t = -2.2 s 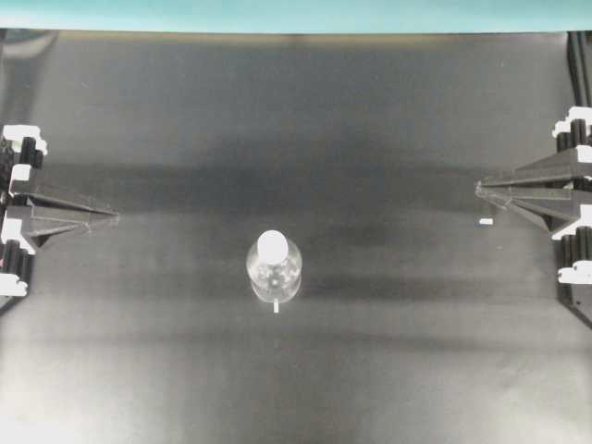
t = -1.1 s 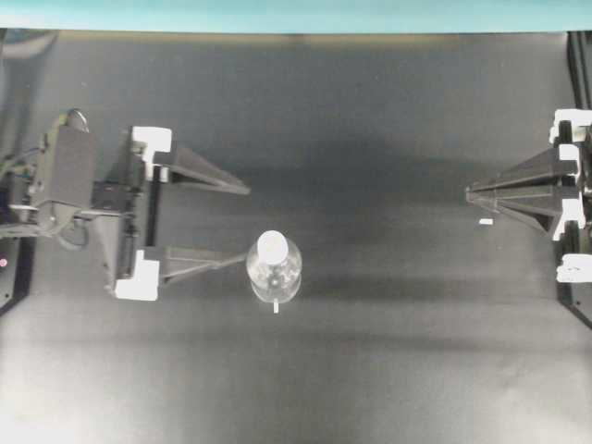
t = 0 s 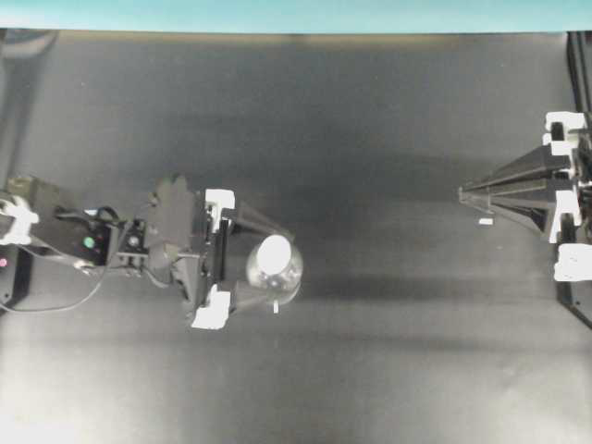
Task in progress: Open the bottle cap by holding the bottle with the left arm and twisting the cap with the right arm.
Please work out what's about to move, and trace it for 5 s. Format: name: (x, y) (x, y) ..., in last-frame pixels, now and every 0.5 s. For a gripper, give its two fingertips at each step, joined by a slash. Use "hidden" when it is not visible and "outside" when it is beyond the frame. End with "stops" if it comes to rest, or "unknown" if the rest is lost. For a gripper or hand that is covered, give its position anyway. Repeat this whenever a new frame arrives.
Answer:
left gripper: (294, 238)/(290, 294) (305, 243)/(302, 297) (290, 253)/(287, 304) stops
right gripper: (459, 192)/(459, 198) (456, 193)/(456, 199) (450, 195)/(450, 201) (420, 215)/(418, 221) (378, 251)/(365, 262) (335, 246)/(314, 262) (291, 240)/(263, 262) (281, 241)/(254, 263) (279, 241)/(257, 263) (275, 240)/(262, 264) (270, 238)/(268, 265)

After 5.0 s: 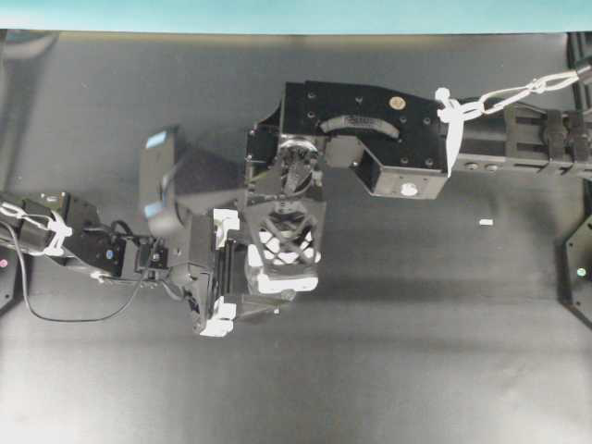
right gripper: (270, 238)/(268, 265) (259, 239)/(274, 263) (257, 237)/(273, 263) (253, 229)/(280, 274) (279, 229)/(261, 273) (285, 231)/(254, 271) (286, 234)/(250, 269) (282, 241)/(253, 265) (277, 243)/(257, 264) (272, 240)/(262, 266) (262, 240)/(269, 266)

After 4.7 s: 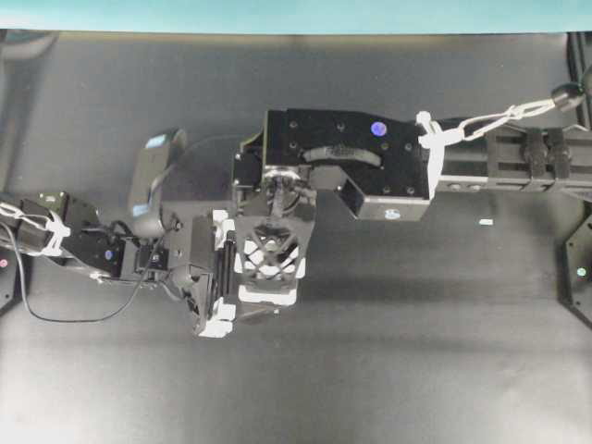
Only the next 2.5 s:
right gripper: (268, 239)/(265, 267) (258, 241)/(272, 265) (257, 240)/(272, 265) (264, 229)/(276, 265) (277, 212)/(284, 264) (287, 197)/(290, 263)

